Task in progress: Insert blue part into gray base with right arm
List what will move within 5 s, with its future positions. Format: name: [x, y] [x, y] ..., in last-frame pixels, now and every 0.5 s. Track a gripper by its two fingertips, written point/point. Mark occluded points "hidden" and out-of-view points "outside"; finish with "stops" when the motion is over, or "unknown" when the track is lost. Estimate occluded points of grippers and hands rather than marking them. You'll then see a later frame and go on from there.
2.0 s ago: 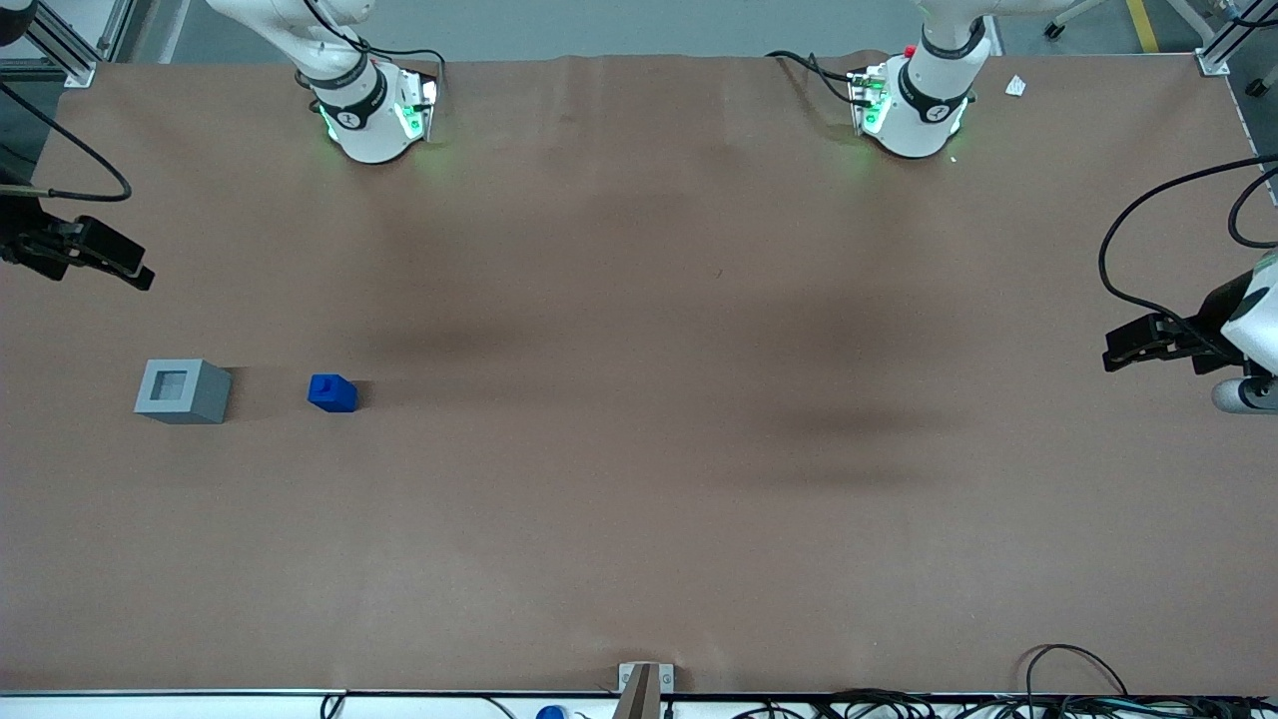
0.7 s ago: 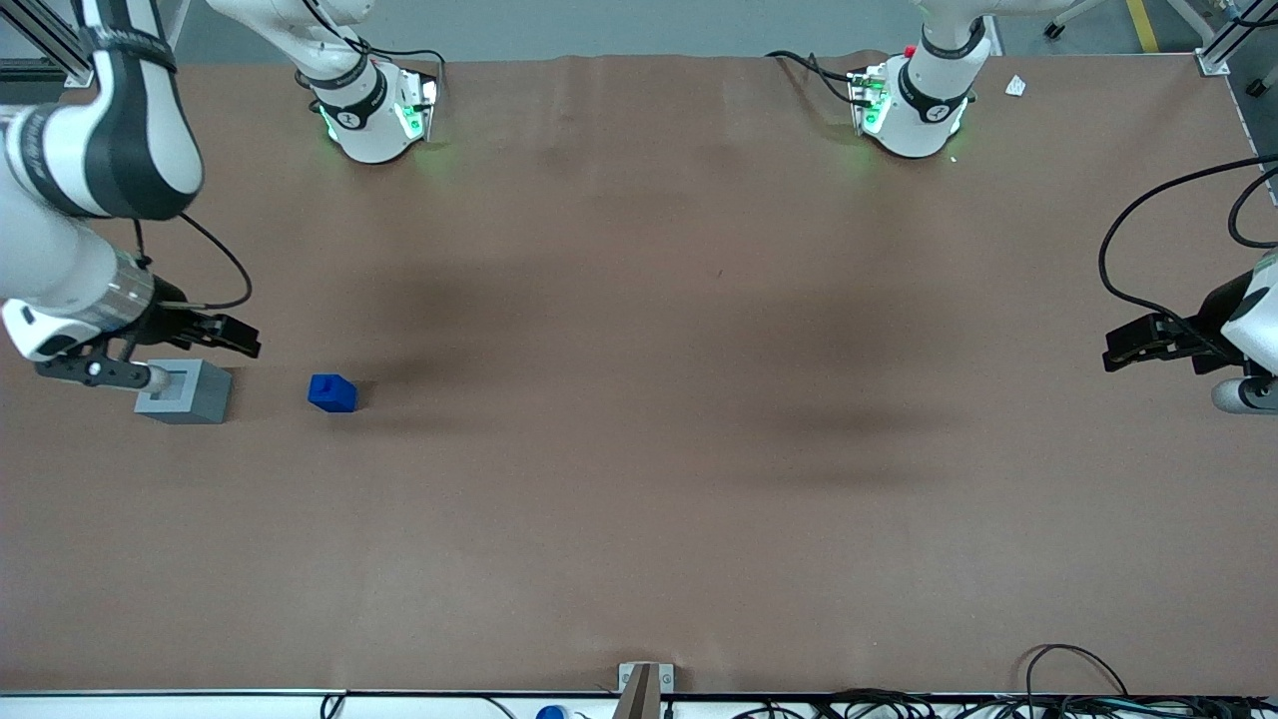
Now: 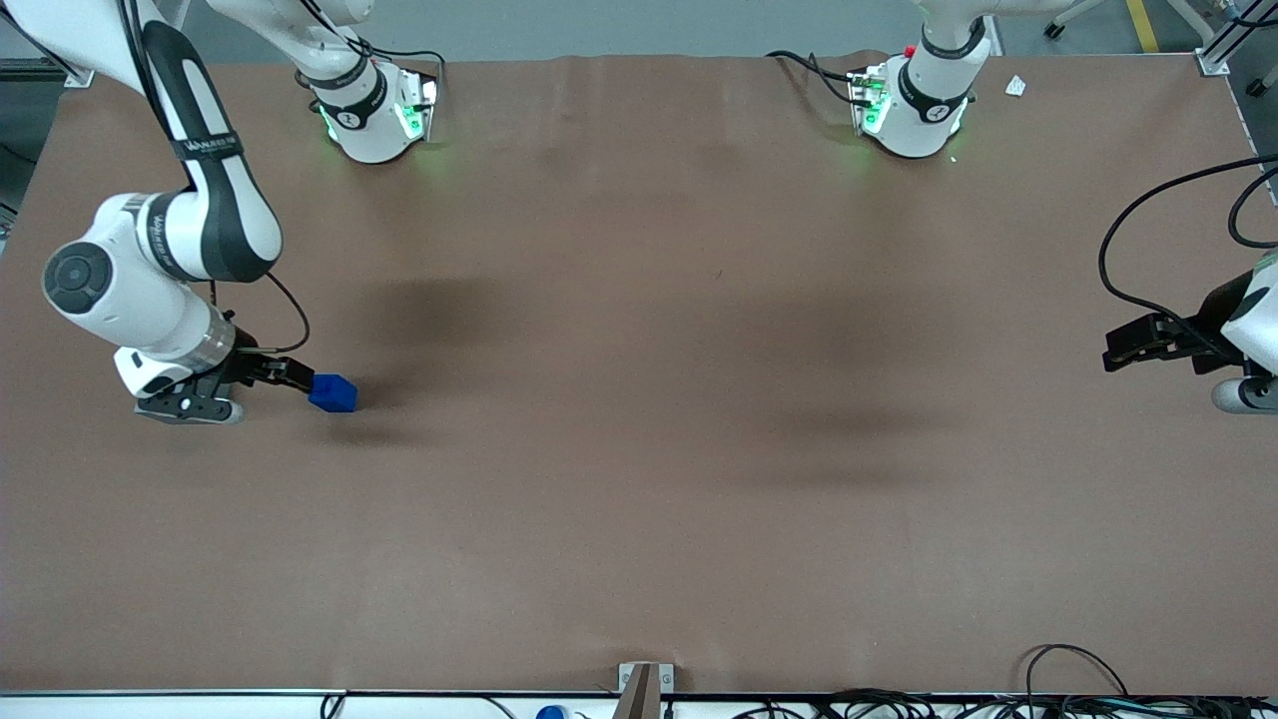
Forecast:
blue part: [333, 393] [333, 393] [333, 393] [333, 393] [333, 393] [331, 393] [326, 391] [250, 379] [175, 352] [153, 363] [165, 377]
gripper: [256, 382]/[309, 388] [285, 388]/[335, 393] [298, 387]/[348, 392] [305, 387]/[353, 391] [306, 387]/[349, 391] [315, 389]/[342, 391] [307, 386]/[333, 389] [229, 377]/[257, 378] [150, 350]/[179, 348] [128, 359]/[158, 357] [145, 373]/[174, 373]

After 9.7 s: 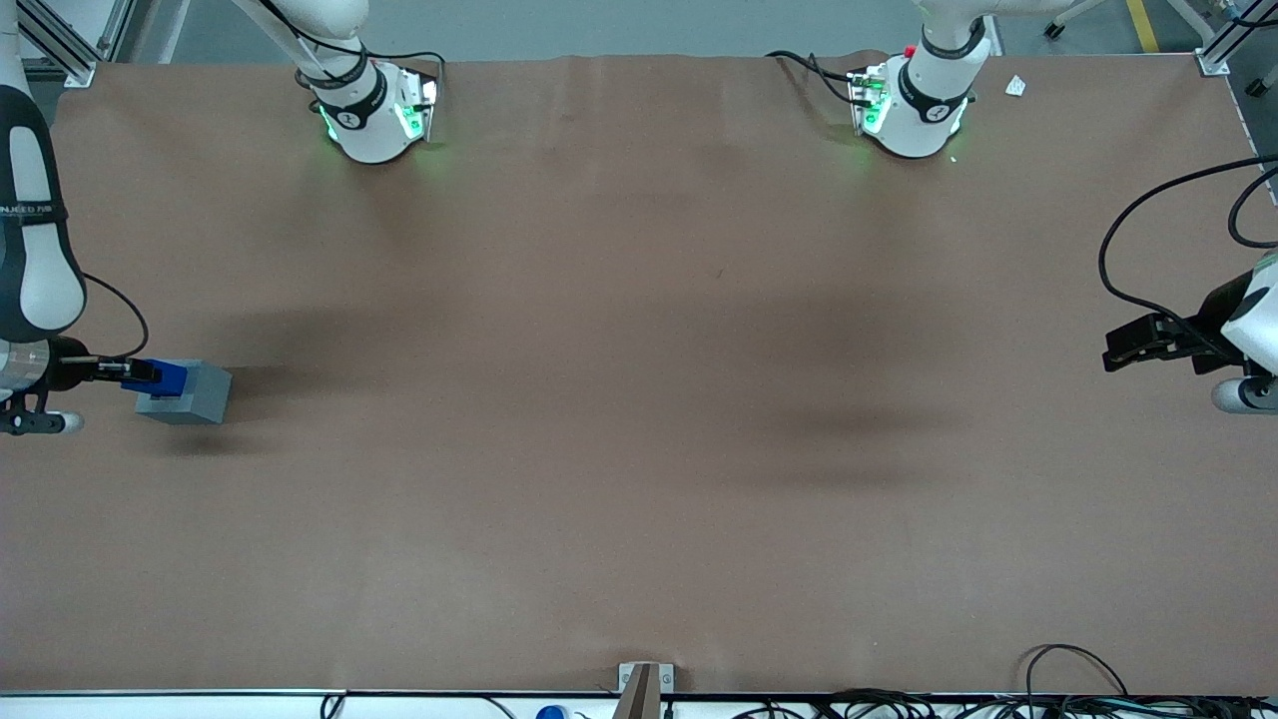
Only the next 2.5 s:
gripper: [131, 375]/[160, 376] [129, 383]/[157, 383] [130, 384]/[163, 384] [113, 375]/[166, 375] [39, 309]/[107, 309] [80, 249]/[153, 256]

